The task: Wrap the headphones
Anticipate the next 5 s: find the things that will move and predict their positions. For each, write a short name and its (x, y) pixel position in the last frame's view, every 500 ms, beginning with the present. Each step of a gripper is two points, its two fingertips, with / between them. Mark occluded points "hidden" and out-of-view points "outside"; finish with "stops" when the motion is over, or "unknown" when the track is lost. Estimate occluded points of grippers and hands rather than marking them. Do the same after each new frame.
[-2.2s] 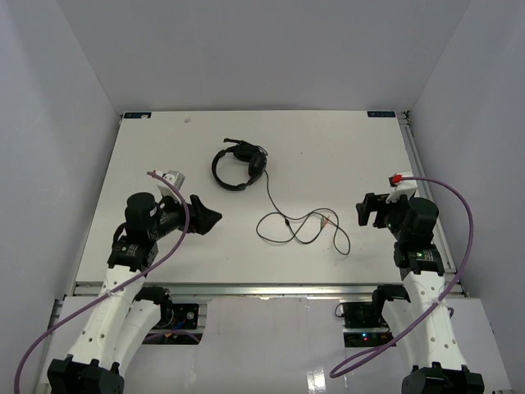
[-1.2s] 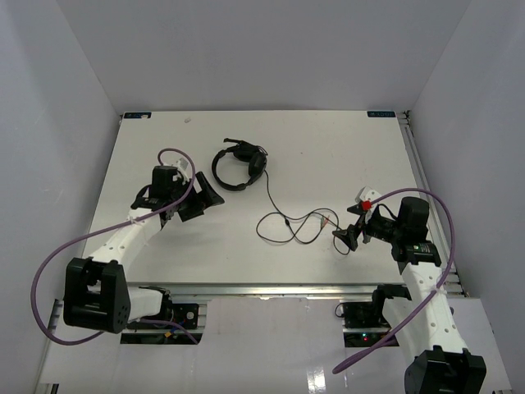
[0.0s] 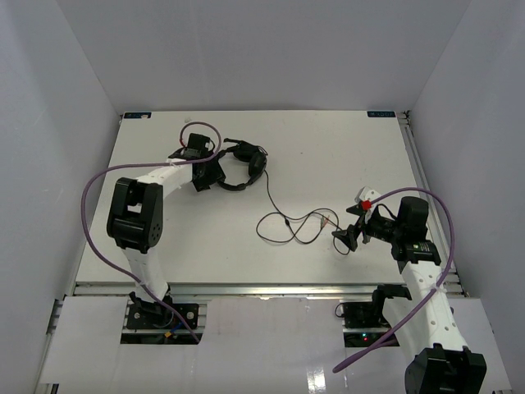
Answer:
black headphones: (241, 164) (241, 164) (242, 168) (253, 164) (292, 166) (329, 174) (335, 170) (329, 151) (318, 126) (298, 107) (288, 105)
black headphone cable: (300, 223) (300, 223) (300, 223) (301, 223) (304, 223) (307, 222) (308, 221) (308, 218) (305, 212) (306, 206) (308, 202)
robot's left gripper: (209, 187)/(223, 180) (211, 181)/(222, 176) (216, 179)/(217, 179) (216, 167)/(218, 167) (258, 174)/(260, 174) (289, 175)/(291, 175) (293, 171)/(295, 171) (291, 155)/(293, 155) (270, 129)/(272, 129) (261, 108)/(263, 108) (247, 121)/(249, 120)
robot's right gripper: (332, 231)/(346, 210) (332, 231)/(346, 210) (332, 232)/(346, 210) (333, 235)/(343, 208) (326, 206)/(337, 178) (316, 198)/(326, 172) (304, 205)/(307, 181) (299, 228)/(297, 203) (301, 228)/(301, 225) (314, 213)/(314, 212) (343, 183)/(343, 182)

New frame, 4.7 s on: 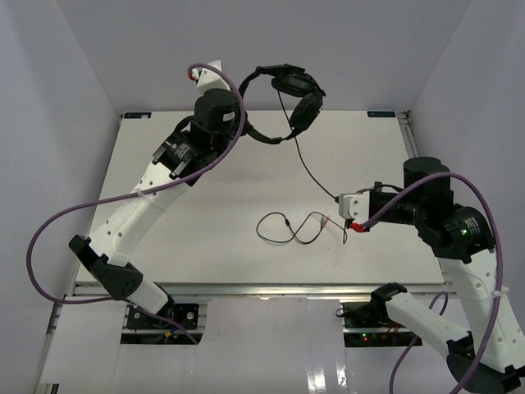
black headphones: (285, 100) (290, 110) (300, 103) (308, 124) (310, 146) (314, 173) (313, 207) (315, 229) (313, 231) (310, 229) (308, 230)
black headphone cable: (308, 202) (308, 202) (305, 204) (306, 207) (305, 211) (304, 216) (302, 222) stops
robot's left gripper: (244, 113)/(246, 113) (250, 121)/(252, 120) (260, 117)/(262, 116) (269, 133)/(271, 133) (271, 152)/(273, 152) (277, 173)/(278, 174) (281, 199)/(283, 199) (287, 212)/(289, 213) (286, 212)/(288, 213) (282, 208)/(284, 209) (281, 209)/(283, 210)
robot's right gripper: (334, 199)/(334, 198) (341, 184)/(341, 184) (331, 204)/(331, 203) (328, 189)/(328, 189) (330, 167)/(330, 166) (333, 158)/(333, 157) (329, 161)/(329, 161) (321, 167)/(321, 167) (324, 169)/(324, 169) (325, 170)/(325, 170) (325, 174)/(325, 173)

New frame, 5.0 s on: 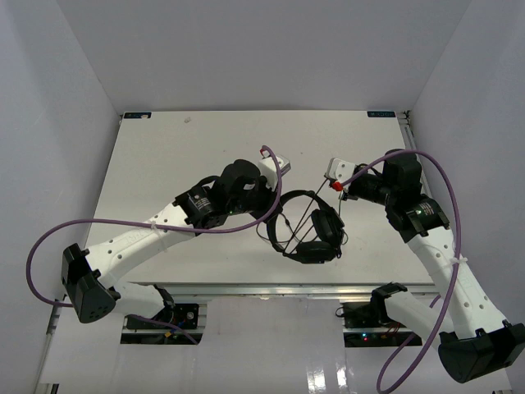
black headphones: (308, 230) (313, 230) (319, 213) (326, 182) (322, 131) (297, 104) (297, 108) (293, 145) (306, 190) (309, 204) (298, 202)
black headphone cable: (305, 223) (304, 223) (302, 219) (304, 208) (305, 188) (295, 173) (296, 176) (301, 195) (309, 215) (310, 221) (306, 223)
robot's left gripper: (281, 209)/(283, 210) (286, 209)/(287, 210) (291, 195)/(292, 196) (291, 169)/(293, 169) (282, 128)/(284, 128) (253, 115)/(255, 114) (256, 122)/(258, 121) (257, 158)/(259, 158) (274, 188)/(276, 188) (275, 194)/(277, 195) (257, 191)/(259, 192)
robot's right gripper: (325, 174)/(325, 173) (317, 178)/(318, 177) (308, 192)/(308, 190) (303, 212)/(303, 209) (305, 235)/(305, 233) (306, 230)/(306, 229) (307, 215)/(307, 214) (317, 186)/(317, 185) (325, 168)/(325, 167) (325, 164)/(326, 161) (322, 171)/(322, 169)

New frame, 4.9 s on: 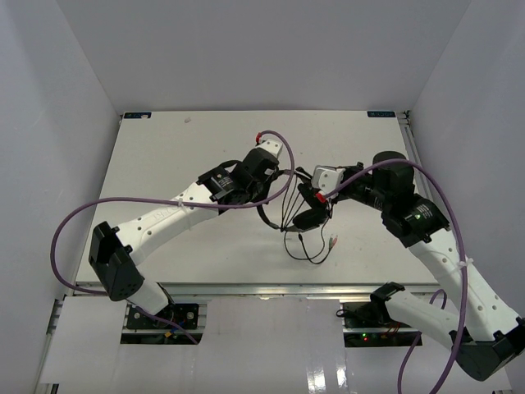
black headphones: (299, 202) (293, 204) (295, 215) (300, 221) (300, 220) (304, 223) (317, 205) (319, 159) (308, 114) (282, 102) (276, 128)
black headphone cable: (307, 223) (305, 223) (306, 221) (307, 220) (307, 219) (308, 221) (310, 220) (311, 192) (305, 159) (286, 147) (280, 156)
robot's left gripper: (261, 191)/(263, 192) (255, 193)/(257, 193) (261, 201)/(263, 202) (270, 204)/(272, 205) (269, 201)/(271, 202) (275, 204)/(276, 205) (285, 185)/(287, 186) (279, 152)/(281, 152) (264, 119)/(266, 118) (227, 103)/(229, 102) (232, 126)/(234, 125)
robot's right gripper: (322, 169)/(323, 166) (323, 170)/(324, 167) (316, 162)/(317, 161) (308, 157)/(308, 156) (313, 159)/(313, 159) (311, 168)/(312, 167) (297, 191)/(298, 188) (295, 217)/(295, 214) (294, 227)/(294, 225) (296, 219)/(296, 218) (311, 187)/(311, 186)

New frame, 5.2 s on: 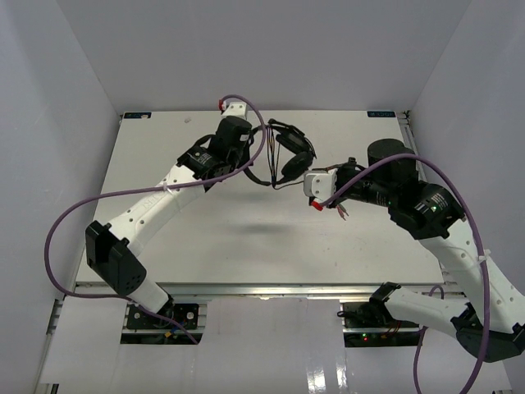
black headphones: (282, 153) (290, 180) (295, 209) (293, 221) (296, 228) (297, 228) (297, 221) (300, 216) (297, 217) stops
black headphone cable: (284, 167) (294, 185) (294, 209) (290, 216) (290, 220) (292, 219) (293, 213) (294, 211) (289, 213) (288, 213) (285, 212)
robot's left gripper: (243, 154)/(245, 154) (258, 179)/(259, 179) (264, 198)/(266, 198) (267, 203)/(269, 204) (271, 208)/(272, 209) (271, 205)/(273, 206) (271, 198)/(273, 199) (272, 196)/(274, 197) (270, 197)/(271, 198) (267, 197)/(269, 198) (265, 195)/(267, 196)
robot's right gripper: (312, 171)/(312, 171) (300, 172)/(300, 171) (306, 163)/(306, 161) (308, 162)/(308, 159) (305, 168)/(305, 166) (311, 169)/(311, 169) (314, 179)/(314, 179) (310, 188)/(310, 185) (306, 209)/(309, 191) (304, 220)/(305, 197) (305, 222)/(305, 211)

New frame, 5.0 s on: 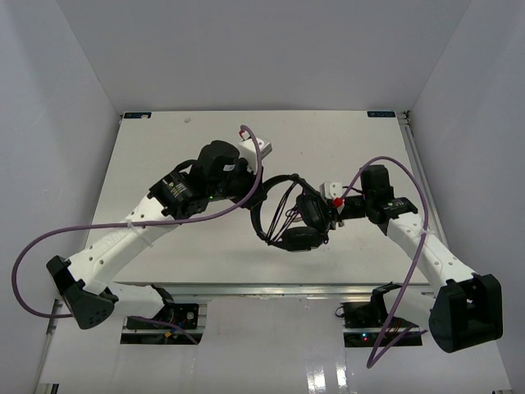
black headphones: (294, 214) (296, 198) (300, 175) (309, 169) (318, 185) (323, 207) (330, 220) (329, 221) (328, 219) (325, 219) (322, 219)
black headphone cable: (285, 212) (287, 199) (292, 183) (301, 177) (311, 191) (316, 209) (322, 222) (322, 223) (320, 222) (317, 222) (313, 223)
robot's left gripper: (265, 195)/(267, 196) (257, 184)/(259, 184) (261, 176)/(263, 176) (268, 175)/(270, 175) (282, 195)/(283, 195) (291, 207)/(292, 207) (300, 216)/(302, 217) (301, 218)/(302, 218) (297, 217)/(298, 217) (295, 214)/(297, 214) (285, 218)/(287, 218)
robot's right gripper: (305, 222)/(305, 211) (311, 227)/(311, 227) (326, 229)/(326, 228) (330, 226)/(330, 225) (327, 215)/(327, 215) (318, 217)/(318, 217) (307, 220)/(306, 220) (305, 224)/(305, 223) (309, 217)/(309, 217) (313, 207)/(313, 205) (312, 209)/(313, 202)

